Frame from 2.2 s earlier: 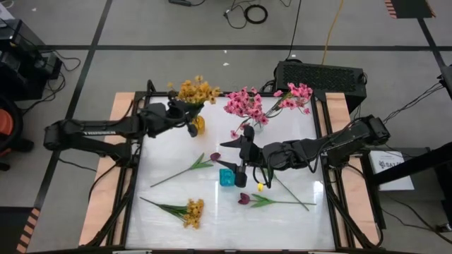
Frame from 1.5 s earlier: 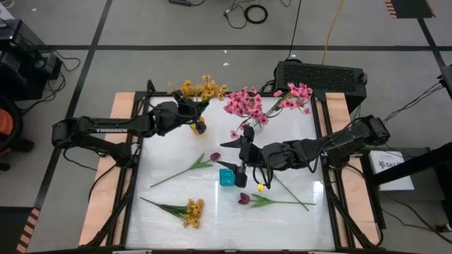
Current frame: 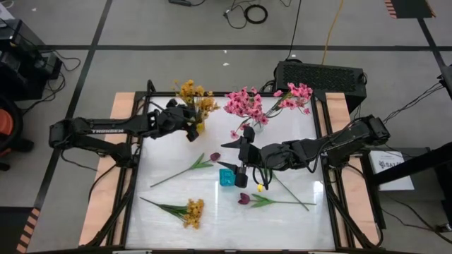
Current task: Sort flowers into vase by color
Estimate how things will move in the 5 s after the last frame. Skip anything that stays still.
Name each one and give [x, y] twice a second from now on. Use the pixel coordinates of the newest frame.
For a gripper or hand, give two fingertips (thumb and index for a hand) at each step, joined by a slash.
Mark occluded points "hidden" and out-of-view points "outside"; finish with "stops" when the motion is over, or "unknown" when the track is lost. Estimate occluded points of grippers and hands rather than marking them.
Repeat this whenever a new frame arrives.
yellow flower bunch: [182, 212] [182, 212] [182, 212] [182, 212] [182, 211] [185, 205] [191, 179] [185, 148] [178, 118] [175, 97] [181, 95]
robot's left gripper: [193, 109]/[200, 120] [186, 140]/[188, 153] [181, 190]/[177, 205] [181, 207]/[177, 221] [179, 204]/[177, 217] [180, 208]/[180, 209] [194, 174]/[194, 175] [195, 116]/[195, 117] [189, 103]/[190, 103] [182, 98]/[182, 98] [188, 97]/[189, 97]
robot's right gripper: [218, 161]/[222, 146] [219, 160]/[222, 145] [220, 161]/[223, 146] [221, 161]/[224, 146] [221, 161]/[224, 146] [221, 162]/[224, 147] [230, 161]/[233, 146] stops

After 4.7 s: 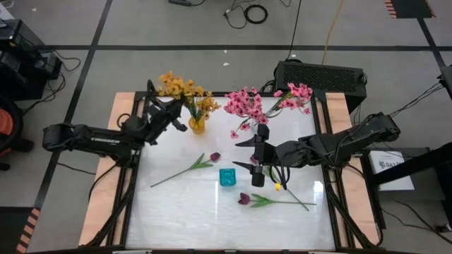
yellow flower bunch: [177, 94] [184, 95] [189, 97] [189, 100] [189, 102] [189, 105] stops
passerby's hand: outside outside outside outside outside outside outside [225, 1]/[223, 5] [162, 12]/[160, 18] [50, 42]/[49, 51] outside
robot's left gripper: [184, 96]/[184, 96] [190, 98]/[191, 99] [194, 101]/[194, 101] [192, 103]/[194, 104] [195, 108]/[198, 111] [188, 110]/[198, 119] [175, 117]/[190, 129] [177, 141]/[187, 159] [186, 159]/[190, 172] [185, 168]/[188, 179] [186, 164]/[190, 173]

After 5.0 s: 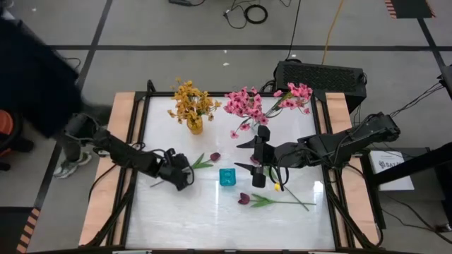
purple tulip: [194, 167] [194, 166] [190, 171] [184, 154] [168, 151] [177, 161] [189, 168] [195, 162] [202, 151] stops
robot's left gripper: [186, 164]/[190, 173] [188, 166]/[189, 169] [187, 173]/[187, 173] [182, 162]/[182, 163] [174, 154]/[174, 155] [187, 169]/[187, 170] [200, 173]/[200, 174] [203, 172]/[203, 173] [206, 160]/[207, 165] [209, 148]/[209, 161] [215, 153]/[214, 165]
robot's right gripper: [235, 162]/[237, 147] [235, 162]/[237, 147] [235, 162]/[237, 147] [234, 162]/[236, 147] [213, 172]/[216, 157] [206, 180]/[207, 164] [205, 181]/[205, 165] [204, 172]/[204, 166] [208, 168]/[208, 168] [212, 167]/[212, 167] [213, 167]/[213, 167]

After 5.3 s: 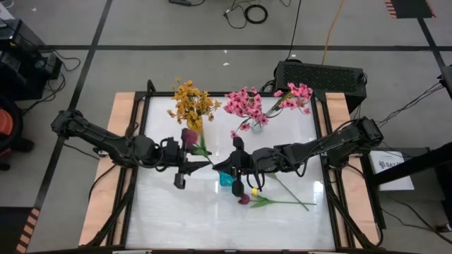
purple tulip: [199, 147] [198, 147] [199, 147] [199, 147] [197, 147] [198, 149] [206, 153] [213, 156] [216, 160] [210, 164] [209, 168]
robot's left gripper: [212, 154]/[211, 163] [209, 157]/[209, 161] [212, 156]/[212, 162] [213, 158]/[213, 160] [211, 159]/[211, 159] [213, 160]/[213, 160] [220, 162]/[220, 163] [224, 165]/[224, 166] [222, 167]/[222, 168] [216, 162]/[216, 171] [203, 166]/[203, 178]
robot's right gripper: [213, 167]/[213, 167] [213, 167]/[213, 167] [213, 166]/[213, 166] [214, 166]/[214, 166] [227, 169]/[227, 162] [246, 173]/[246, 163] [244, 171]/[244, 161] [244, 171]/[245, 161] [245, 171]/[245, 162] [253, 176]/[254, 167] [261, 186]/[263, 178]

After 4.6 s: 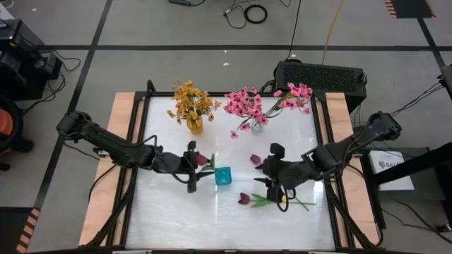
purple tulip: [208, 165] [209, 169] [209, 169] [209, 169] [209, 169] [209, 169] [209, 169] [211, 171] [212, 174] stops
purple tulip: [275, 177] [275, 177] [274, 177] [273, 178] [267, 167] [263, 156] [260, 153] [247, 168] [242, 175] stops
passerby's hand: outside outside outside outside outside outside [65, 107]/[64, 115] [115, 68]/[110, 74] outside [230, 8]/[225, 12] outside
robot's left gripper: [214, 162]/[215, 172] [200, 168]/[199, 180] [197, 172]/[196, 183] [197, 171]/[196, 183] [195, 181]/[192, 192] [202, 186]/[197, 199] [216, 181]/[214, 195] [227, 186]/[227, 200] [228, 190]/[227, 202] [228, 193]/[228, 196] [223, 196]/[223, 197]
robot's right gripper: [255, 179]/[256, 169] [265, 186]/[267, 178] [279, 185]/[282, 178] [277, 179]/[278, 178] [266, 184]/[266, 183] [264, 162]/[264, 162] [249, 161]/[249, 161] [234, 178]/[234, 178] [232, 181]/[232, 181] [230, 181]/[230, 181] [226, 188]/[226, 179]

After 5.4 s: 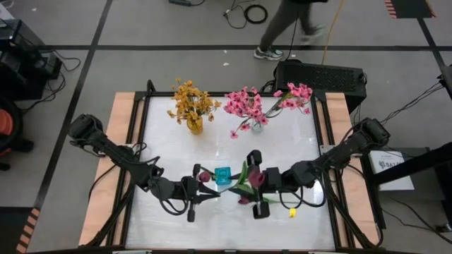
purple tulip: [246, 181] [245, 177] [245, 173] [246, 177] [246, 177] [236, 158] [230, 151] [226, 152] [226, 154] [229, 151] [231, 151]
robot's left gripper: [220, 195]/[220, 196] [217, 197]/[217, 197] [217, 198]/[217, 198] [217, 196]/[216, 198] [203, 196]/[201, 204] stops
robot's right gripper: [229, 188]/[228, 179] [229, 187]/[228, 181] [228, 184]/[228, 179] [229, 183]/[229, 182] [233, 183]/[233, 183] [229, 162]/[229, 162] [225, 156]/[225, 156] [225, 159]/[225, 158] [224, 169]/[226, 162] [243, 174]/[244, 164] [267, 209]/[267, 199]

